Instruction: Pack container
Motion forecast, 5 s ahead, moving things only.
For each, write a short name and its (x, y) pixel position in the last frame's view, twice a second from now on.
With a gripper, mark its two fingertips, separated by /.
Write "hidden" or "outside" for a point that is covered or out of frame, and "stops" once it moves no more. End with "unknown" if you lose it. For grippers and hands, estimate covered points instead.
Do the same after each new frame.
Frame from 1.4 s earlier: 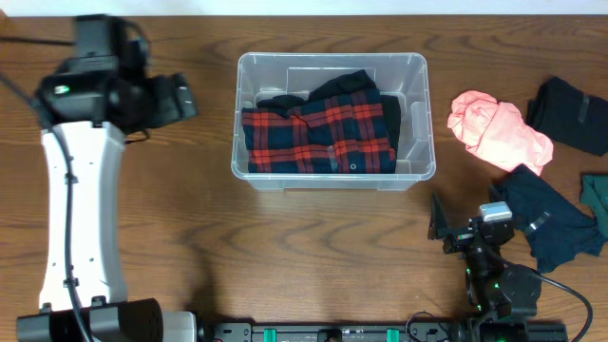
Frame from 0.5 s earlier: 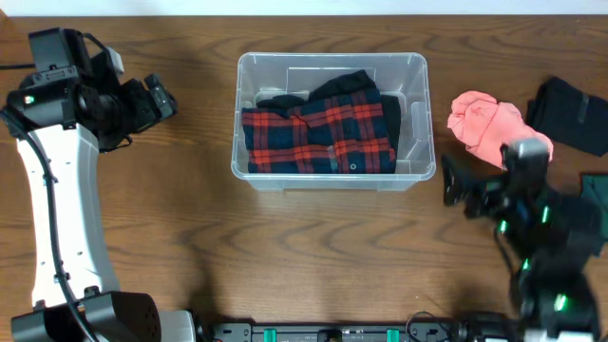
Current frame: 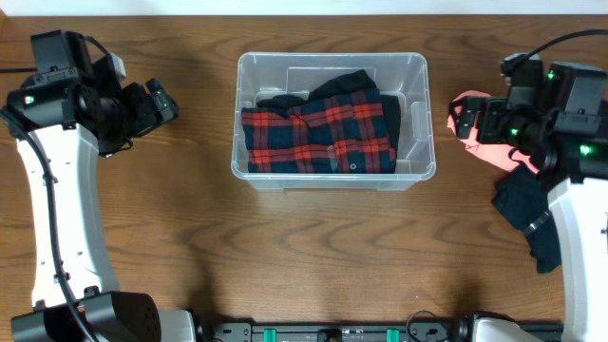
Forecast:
pink cloth bundle: (499, 131) (499, 131) (499, 131) (497, 131) (481, 127) (529, 81) (452, 54) (339, 34) (290, 38) (281, 58) (295, 90)
robot's left gripper: (132, 135)/(174, 108) (121, 138)/(165, 111) (102, 136)/(149, 110) (85, 135)/(135, 109) stops
robot's right gripper: (454, 106)/(503, 109) (531, 133)/(566, 160) (528, 135)/(559, 159) (517, 140)/(542, 158) (513, 139)/(514, 139) (556, 83)/(556, 83) (511, 0)/(511, 0) (349, 4)/(349, 4) (311, 45)/(311, 45) (307, 71)/(319, 73) (328, 55)/(347, 56)

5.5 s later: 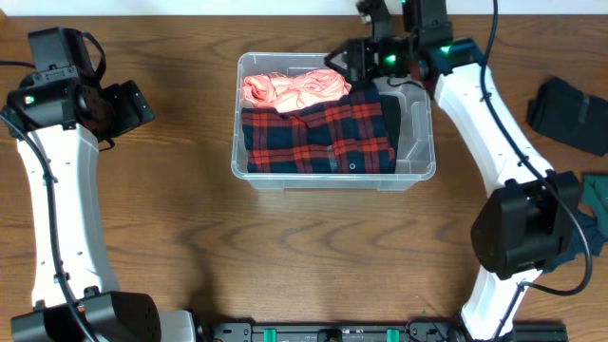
black folded garment: (572, 116) (572, 116) (572, 116) (572, 116) (572, 114) (557, 102) (523, 79) (485, 54) (447, 28) (409, 61) (386, 83)
robot's right gripper: (331, 62)/(347, 60) (495, 66)/(518, 81) outside outside (598, 123)/outside (579, 111)/(588, 117) (552, 106)/(553, 106) (577, 31)/(577, 31) (471, 22)/(472, 22) (409, 59)/(409, 59) (399, 65)/(423, 66)

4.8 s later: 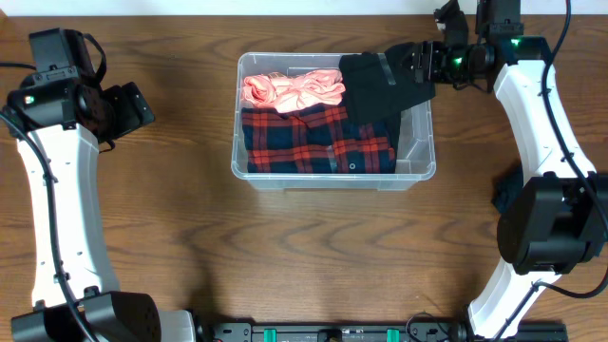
robot's right gripper: (398, 64)/(421, 67) (411, 49)/(434, 48) (399, 63)/(399, 63) (390, 81)/(390, 81) (396, 81)/(400, 81) (412, 84)/(416, 84) (404, 96)/(409, 95) (413, 70)/(439, 68) (528, 102)/(572, 124) (603, 174)/outside (556, 216)/(575, 252)

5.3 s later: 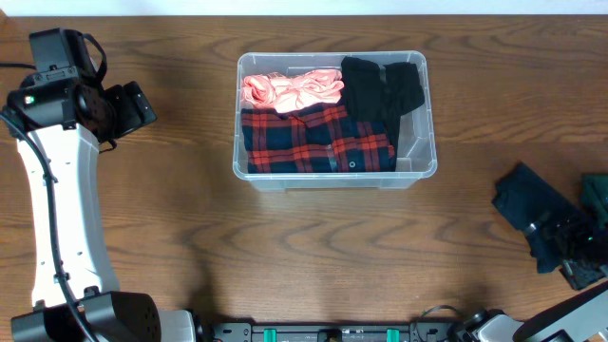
navy folded garment: (547, 218) (547, 218) (551, 206) (538, 191) (528, 154) (520, 112) (479, 53) (353, 71) (296, 93) (285, 116) (287, 122)
robot's right gripper: (546, 234)/(563, 269) (549, 240)/(566, 276) (561, 224)/(575, 253) (553, 215)/(553, 215) (534, 164)/(534, 164) (534, 90)/(534, 90) (474, 28)/(474, 28) (346, 54)/(346, 54) (285, 81)/(285, 81) (278, 97)/(278, 97) (275, 109)/(275, 109)

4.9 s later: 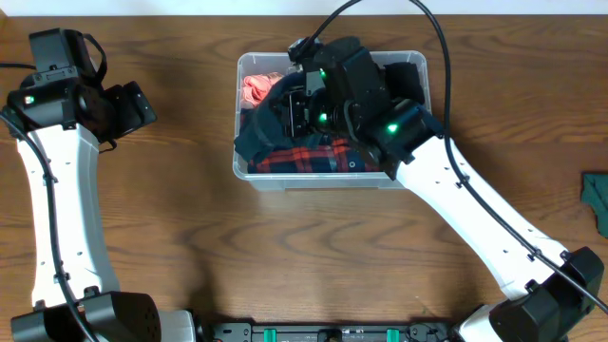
navy folded garment: (284, 118) (299, 138) (302, 142) stops
robot's right gripper: (272, 106)/(272, 106) (280, 118)/(307, 112) (308, 115)/(308, 115) (299, 141)/(299, 141) (319, 107)/(329, 104) (514, 105)/(538, 124) outside outside outside outside outside

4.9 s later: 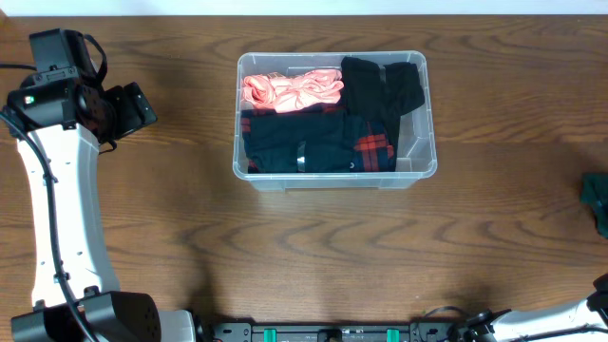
green folded garment: (599, 201) (590, 184) (578, 160) (489, 111) (412, 101) (389, 126) (394, 125) (403, 120) stops
robot's right gripper: outside outside (585, 166)/(586, 168) (510, 75)/(511, 76) (408, 118)/(410, 118) (397, 137)/(398, 137) (387, 144)/(417, 132) (406, 96)/(433, 83) (418, 131)/(445, 125) (435, 135)/(439, 134) (417, 134)/(417, 134)

